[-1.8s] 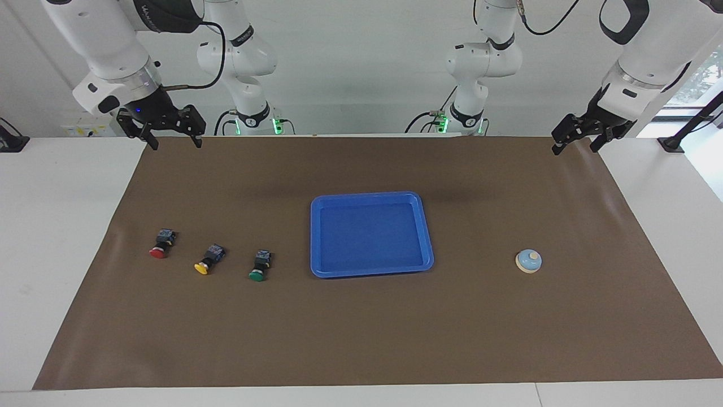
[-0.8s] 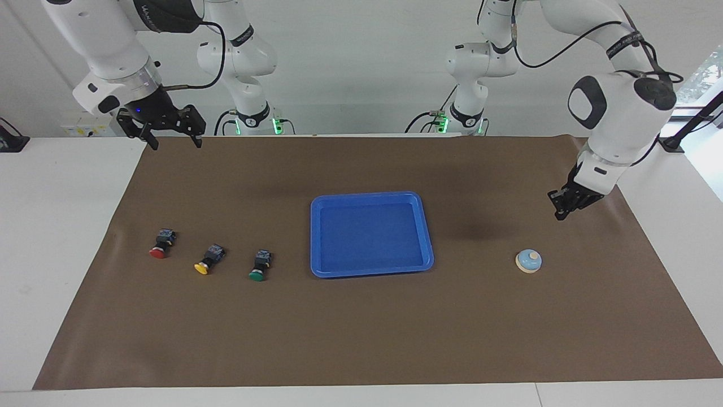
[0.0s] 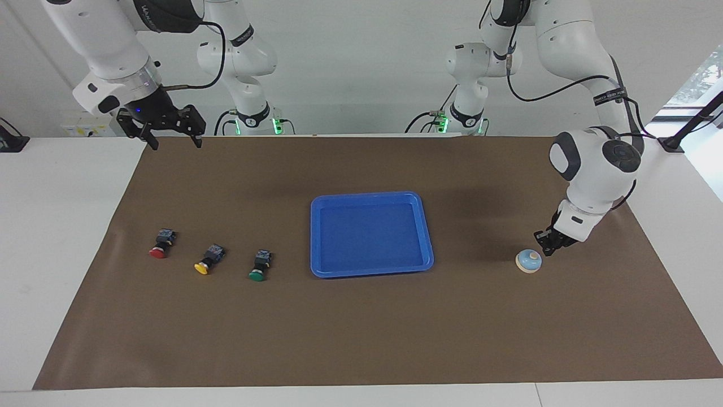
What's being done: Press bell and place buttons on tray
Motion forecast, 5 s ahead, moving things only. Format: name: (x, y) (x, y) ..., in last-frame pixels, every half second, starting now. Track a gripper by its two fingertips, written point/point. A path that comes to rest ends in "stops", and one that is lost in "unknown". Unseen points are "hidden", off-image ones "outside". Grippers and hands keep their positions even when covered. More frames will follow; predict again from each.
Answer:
robot's left gripper: (546, 254)/(546, 254) (539, 259)/(539, 259) (539, 266)/(540, 266) (555, 235)/(558, 235) (560, 174)/(593, 171) (556, 155)/(591, 152) stops
robot's right gripper: (157, 146)/(198, 144) (157, 146)/(198, 144) (157, 146)/(198, 144) (157, 146)/(198, 144) (157, 146)/(198, 144) (158, 146)/(199, 144) (158, 145)/(199, 143) (181, 165)/(220, 165) (224, 215)/(258, 218) (239, 243)/(269, 246) (242, 258)/(272, 260)

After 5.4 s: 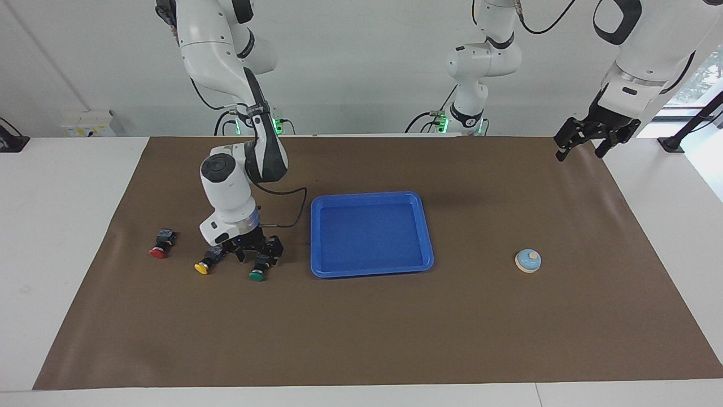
green push button: (260, 266) (260, 266) (263, 261) (303, 241) (334, 229) stops
robot's right gripper: (243, 260)/(273, 263) (250, 264)/(270, 266) (257, 263)/(270, 264) (303, 239)/(317, 239) (331, 230)/(343, 230) (332, 229)/(346, 228) (321, 222)/(351, 223) (247, 221)/(281, 223) (192, 231)/(225, 236) (195, 250)/(222, 260) (205, 259)/(221, 266)

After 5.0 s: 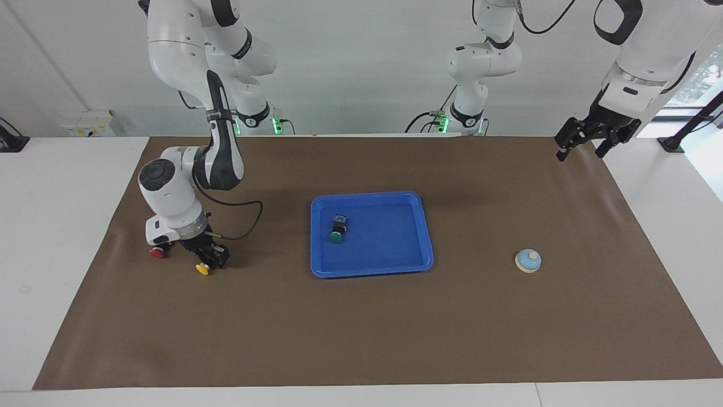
yellow push button: (209, 260) (231, 253) (275, 237) (343, 216) (372, 218) (372, 224) stops
robot's right gripper: (204, 259)/(221, 266) (210, 260)/(222, 264) (253, 241)/(267, 245) (343, 214)/(358, 215) (371, 221)/(385, 221) (364, 228)/(378, 229) (358, 225)/(382, 226) (321, 217)/(353, 223) (203, 218)/(238, 224) (142, 227)/(175, 232) (139, 233)/(169, 238)

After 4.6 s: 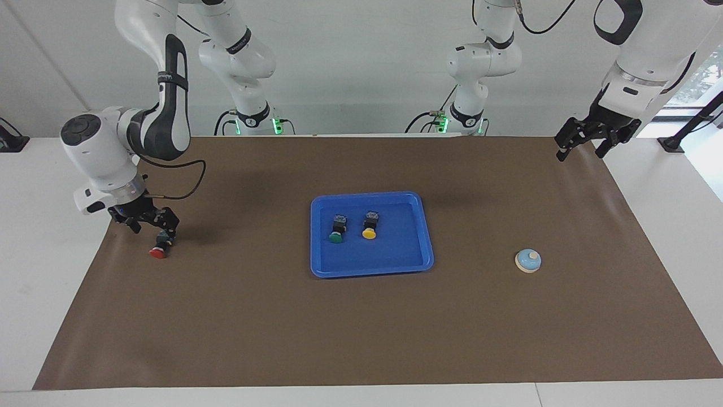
red push button: (162, 243) (162, 243) (161, 243) (167, 244) (229, 235) (319, 215) (384, 206) (395, 213) stops
robot's right gripper: (139, 231)/(171, 235) (141, 235)/(170, 240) (153, 239)/(175, 242) (161, 242)/(175, 243) (211, 235)/(226, 236) (331, 208)/(346, 207) (379, 205)/(392, 204) (389, 213)/(402, 211) (393, 214)/(405, 212) (385, 212)/(410, 208) (352, 213)/(384, 214)

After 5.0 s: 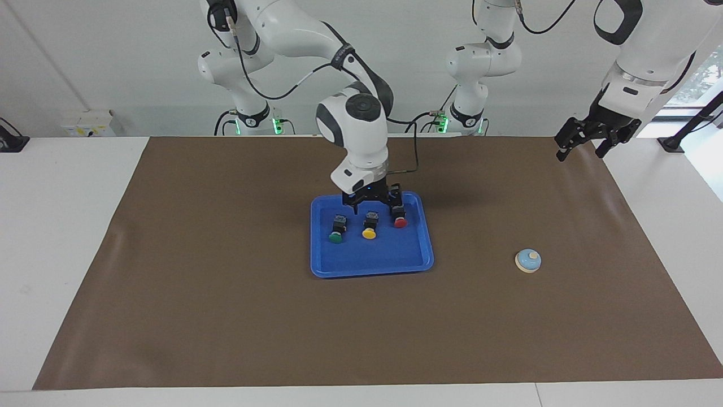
robot's right gripper: (356, 213)/(388, 214) (289, 210)/(323, 215) (218, 209)/(255, 210) (169, 168)/(208, 166) (151, 133)/(192, 133) (144, 140)/(184, 141) stops

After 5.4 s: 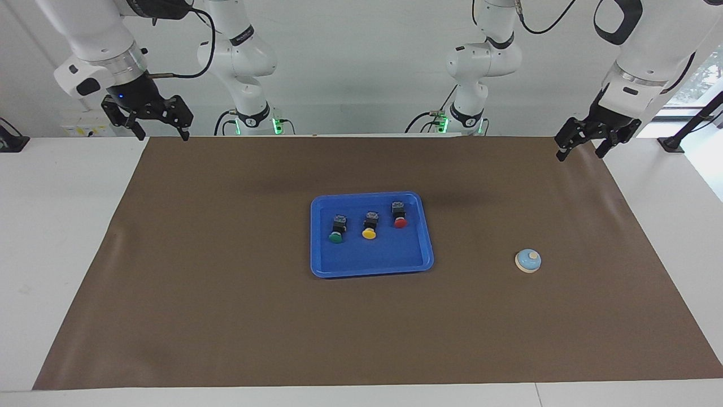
robot's left gripper: (563, 157)/(599, 155) (560, 163)/(591, 161) (559, 214)/(560, 214) (547, 253)/(547, 253) (539, 256)/(540, 256) (537, 258)/(537, 258) (562, 207)/(583, 205) (565, 145)/(600, 141) (559, 147)/(594, 144) (551, 148)/(587, 146) (548, 146)/(585, 146)

